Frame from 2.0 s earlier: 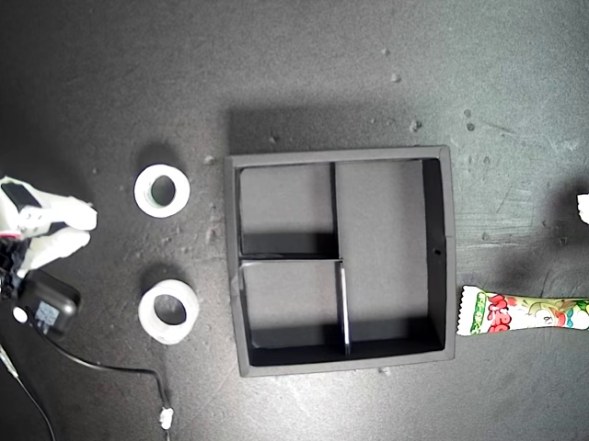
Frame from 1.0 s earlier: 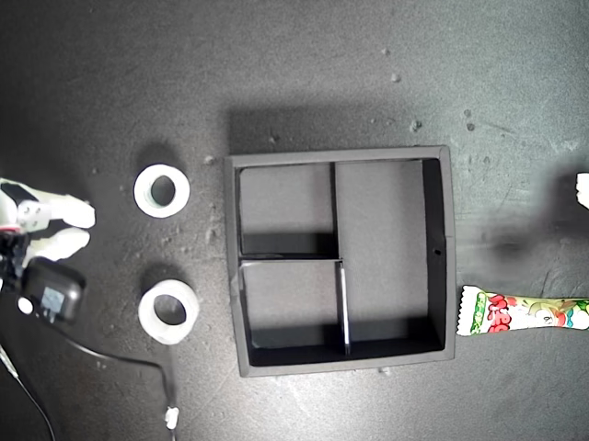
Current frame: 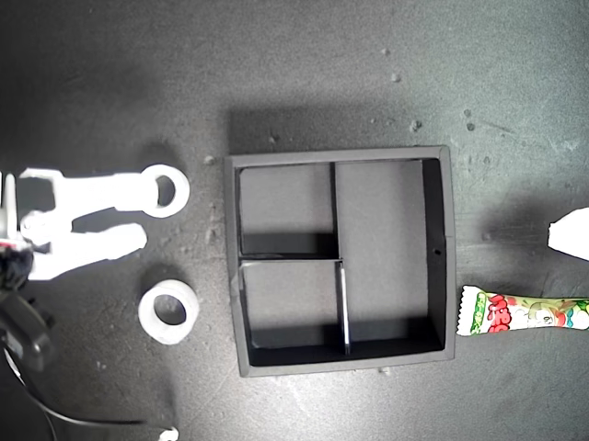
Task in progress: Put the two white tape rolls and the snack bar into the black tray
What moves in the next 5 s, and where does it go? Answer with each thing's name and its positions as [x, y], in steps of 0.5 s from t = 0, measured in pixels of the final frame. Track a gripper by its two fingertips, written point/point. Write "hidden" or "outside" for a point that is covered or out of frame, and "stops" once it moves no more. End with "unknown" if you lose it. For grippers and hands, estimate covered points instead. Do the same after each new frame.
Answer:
white tape roll: [162, 190] [162, 190] [162, 190] [162, 190] [153, 193] [167, 212] [221, 267] [291, 339] [291, 333] stops
robot's left gripper: [152, 225]/[160, 202] [126, 241]/[137, 220] [122, 243]/[141, 220] [133, 236]/[153, 214] [129, 225]/[149, 203] [142, 215]/[144, 213] [225, 320]/[228, 318] [269, 357]/[271, 355] [270, 367]/[290, 352] [129, 351]/[143, 331] [124, 354]/[137, 336]
robot's right gripper: [547, 239]/[547, 239] [556, 222]/[556, 222] [554, 240]/[554, 240] [553, 249]/[553, 248] [553, 249]/[553, 248] [546, 227]/[546, 226] outside [560, 381]/[554, 370] [553, 391]/[537, 356] [552, 341]/[543, 316] [537, 325]/[536, 323]

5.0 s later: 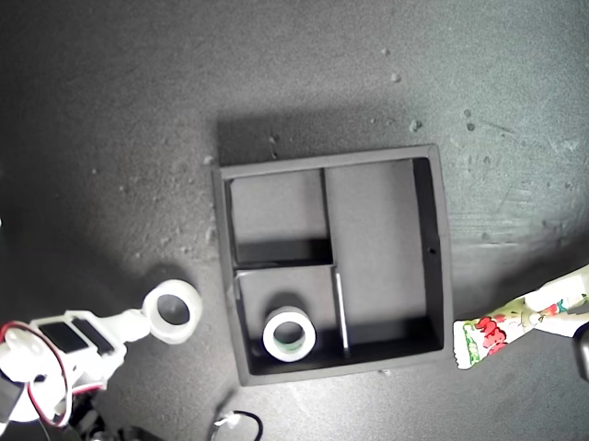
white tape roll: [289, 334] [275, 330] [275, 330] [275, 330] [275, 330] [275, 330] [275, 330] [275, 330] hidden [277, 332] [277, 332]
white tape roll: [172, 311] [173, 313] [173, 313] [153, 309] [124, 299] [219, 256] [273, 232] [282, 233] [295, 230] stops
green wrapped snack bar: [536, 313] [530, 311] [530, 311] [532, 306] [545, 282] [529, 250] [437, 278] [436, 268] [404, 249] [356, 248] [356, 248]
robot's left gripper: [124, 354]/[137, 336] [117, 353]/[130, 337] [150, 344]/[164, 329] [152, 325]/[154, 322] [118, 315]/[119, 313] [207, 272]/[209, 270] [251, 261]/[252, 259] [249, 257]/[269, 236] [191, 243]/[202, 228] [89, 281]/[90, 281] [79, 259]/[79, 258]
robot's right gripper: [537, 325]/[536, 323] [530, 323]/[530, 321] [528, 322]/[528, 320] [524, 327]/[523, 325] [537, 298]/[537, 296] [525, 268]/[525, 267] [424, 304]/[423, 304] [422, 298]/[421, 298] [438, 265]/[399, 255] [529, 346]/[528, 345] outside

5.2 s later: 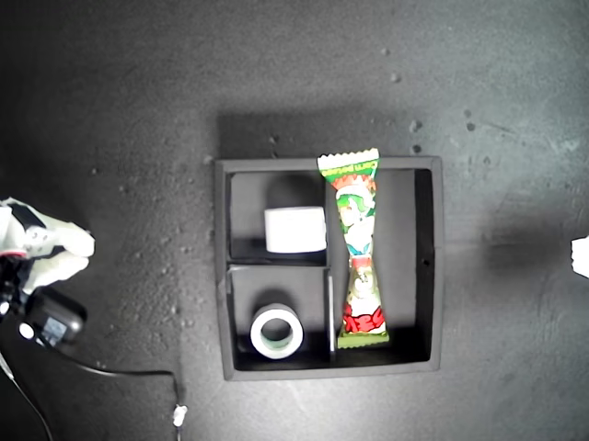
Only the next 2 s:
robot's left gripper: [81, 257]/[81, 257] [83, 254]/[83, 254] [73, 243]/[73, 243] stops
robot's right gripper: [575, 263]/[575, 263] [554, 228]/[554, 228] [574, 214]/[574, 214] [587, 205]/[587, 205] [587, 208]/[587, 208]

